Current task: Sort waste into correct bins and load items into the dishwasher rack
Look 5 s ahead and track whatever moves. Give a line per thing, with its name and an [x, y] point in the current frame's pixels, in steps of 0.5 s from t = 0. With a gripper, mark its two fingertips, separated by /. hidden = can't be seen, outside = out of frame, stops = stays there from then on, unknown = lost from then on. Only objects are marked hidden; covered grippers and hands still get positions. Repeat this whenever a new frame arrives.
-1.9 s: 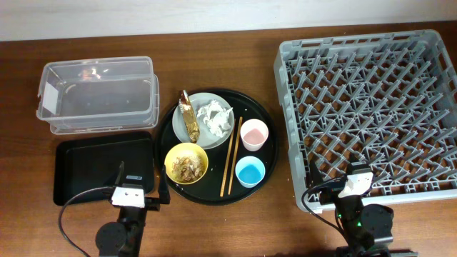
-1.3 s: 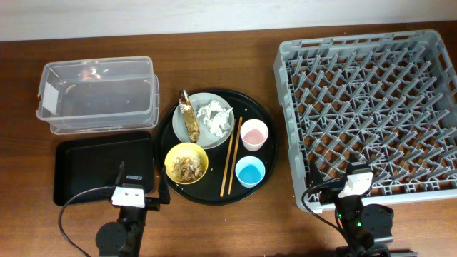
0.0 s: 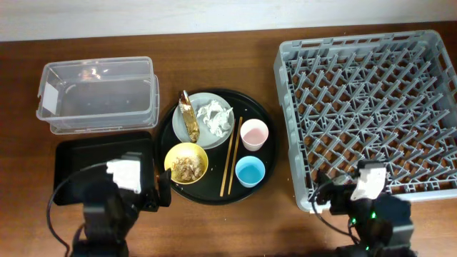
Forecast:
gold snack wrapper: [189, 116] [189, 117] [189, 118] [168, 93] [140, 92] [111, 97] [94, 101] [94, 101] [94, 101] hidden [108, 101]
crumpled white napkin: [215, 118] [215, 118] [215, 118] [215, 118] hidden hidden [214, 112] [165, 81] [127, 92] [138, 99] [141, 98]
blue cup: [250, 171] [250, 171] [250, 171] [250, 171] [252, 168] [255, 163] stops
pink cup: [253, 134] [253, 134] [253, 134] [253, 134] [252, 131] [251, 127] stops
grey plate: [204, 121] [204, 121] [204, 121] [204, 121] [194, 116] [181, 111] [183, 114] [192, 119] stops
clear plastic bin: [98, 94] [98, 94] [98, 94] [98, 94] [94, 94] [90, 94] [87, 94] [87, 94] [87, 94] [100, 94] [103, 94]
robot's left gripper: [132, 169]/[170, 172] [140, 151]/[176, 148] [175, 114]/[203, 118] [193, 111]/[193, 111] [105, 92]/[126, 79] [223, 127]/[226, 128] [213, 111]/[213, 111] [201, 107]/[201, 107] [109, 82]/[124, 78] [153, 94]/[157, 94] [171, 117]/[186, 117]
robot's right gripper: [319, 171]/[357, 168] [317, 164]/[356, 164] [354, 155]/[395, 169] stops

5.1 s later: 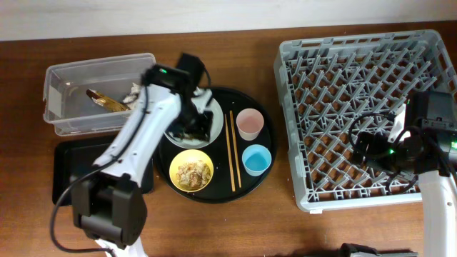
yellow bowl: [191, 171] [191, 171] [163, 161] [129, 149] [110, 144] [106, 137] [146, 135] [186, 133] [195, 127] stops
food scraps: [193, 175] [193, 175] [160, 168] [120, 160] [117, 171] stops
grey plate: [192, 119] [192, 119] [192, 119] [192, 119] [192, 119] [192, 119] [192, 120] [193, 121] [195, 126] stops
robot's left gripper: [191, 134]/[206, 135] [214, 174]/[214, 174] [154, 141]/[154, 141] [130, 140]/[130, 140] [106, 135]/[106, 135] [102, 129]/[102, 129] [158, 117]/[158, 117] [216, 133]/[216, 133] [209, 131]/[214, 134] [241, 143]/[258, 151] [240, 166]/[240, 166]

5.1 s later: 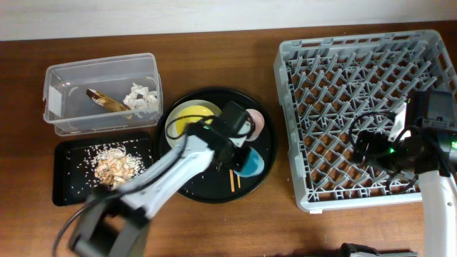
blue cup: [249, 162] [223, 110] [235, 116] [251, 116] [275, 115] [353, 117] [367, 131] [361, 147] [356, 163] stops
pink cup: [250, 124] [250, 124] [250, 124] [250, 124] [250, 124] [250, 124] [250, 124] [250, 124] [250, 124] [248, 129] [245, 132]
robot's left gripper: [239, 161]/[239, 161] [219, 111]/[219, 111] [233, 119]/[233, 119] [233, 118]/[233, 118] [187, 117]/[201, 114] [153, 129]/[170, 127] [151, 129]/[169, 128] [151, 129]/[169, 128] [151, 130]/[169, 128] [226, 100]/[249, 109] [240, 131]/[240, 131]
robot's right gripper: [355, 152]/[395, 166] [263, 130]/[276, 124] [235, 128]/[236, 112] [239, 127]/[240, 116] [260, 130]/[271, 125] [362, 120]/[383, 123] [362, 123]/[381, 126] [369, 142]/[387, 149] [350, 142]/[383, 154] [333, 115]/[367, 124] [336, 116]/[371, 125]

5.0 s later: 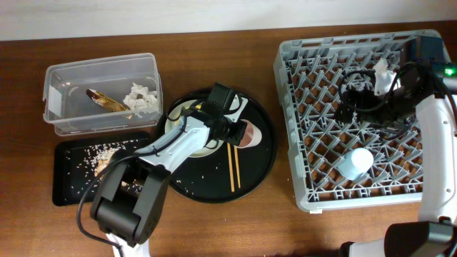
yellow bowl: [195, 124] [195, 124] [195, 124] [195, 124] [195, 124] [195, 124] [195, 124] [207, 125] [303, 81] [382, 47] [348, 69]
pink cup: [247, 134] [220, 103] [237, 114] [272, 124] [351, 130] [334, 142] stops
grey plate: [196, 128] [196, 128] [196, 128] [196, 128] [196, 128] [196, 128] [196, 128] [201, 130] [206, 132] stops
wooden chopstick: [230, 153] [230, 153] [230, 153] [230, 153] [230, 153] [230, 153] [230, 153] [232, 153] [238, 153] [243, 153] [243, 153]
wooden chopstick: [236, 149] [236, 149] [236, 149] [236, 149] [236, 149] [236, 149] [236, 149] [238, 149] [245, 150] [251, 150] [251, 150]
robot's left gripper: [240, 131]/[240, 131] [219, 100]/[219, 100] [243, 115]/[243, 115] [220, 112]/[226, 112] [156, 123]/[170, 122] [154, 126]/[172, 124] [108, 152]/[131, 141] [108, 152]/[131, 141] [107, 150]/[132, 138] stops
robot's right gripper: [335, 116]/[370, 125] [257, 128]/[267, 116] [243, 127]/[245, 112] [264, 134]/[273, 127] [345, 132]/[364, 133] [323, 129]/[356, 136] [214, 114]/[240, 104] [213, 132]/[217, 131] [329, 55]/[329, 55] [389, 54]/[389, 54] [351, 77]/[355, 77]

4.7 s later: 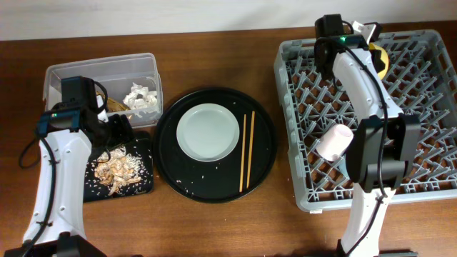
yellow bowl: [378, 61] [322, 76] [312, 79] [313, 79] [313, 79] [313, 79] [313, 79] [313, 79] [313, 79] [313, 79] hidden
grey plate: [208, 132] [208, 132] [208, 132] [208, 132] [208, 131] [208, 134] [208, 138] [208, 141] [208, 141] [216, 141] [287, 103]
wooden chopstick: [243, 153] [243, 153] [243, 153] [243, 153] [242, 154] hidden hidden hidden [301, 128] hidden [301, 128]
wooden chopstick: [251, 150] [251, 150] [251, 150] [251, 150] [255, 145] [258, 144] [260, 144] [272, 144] [303, 144] hidden [306, 146]
robot's right gripper: [382, 67]/[382, 67] [352, 79]/[352, 79] [265, 123]/[292, 119] [247, 154]/[265, 153] [257, 158]/[257, 158] [306, 139]/[310, 139] [237, 152]/[253, 149] [268, 127]/[268, 127] [279, 101]/[300, 99] [235, 145]/[244, 144] [320, 86]/[320, 86]

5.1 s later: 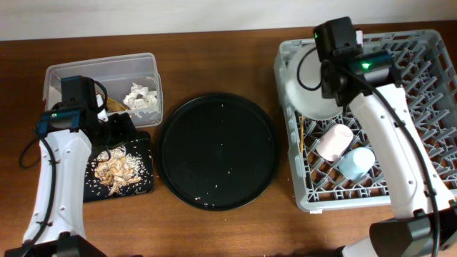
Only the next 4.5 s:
grey plate: [317, 84] [311, 108] stops
robot's left gripper: [104, 149]/[134, 134] [105, 147]/[134, 132] [129, 154]/[166, 156] [123, 163]/[163, 169] [124, 164]/[163, 170] [124, 164]/[163, 170] [120, 162]/[160, 165] [116, 164]/[156, 164] stops
robot's right gripper: [350, 81]/[350, 81] [325, 97]/[362, 103] [314, 149]/[352, 145] [331, 166]/[373, 163] [325, 148]/[365, 145] [318, 156]/[355, 152] stops

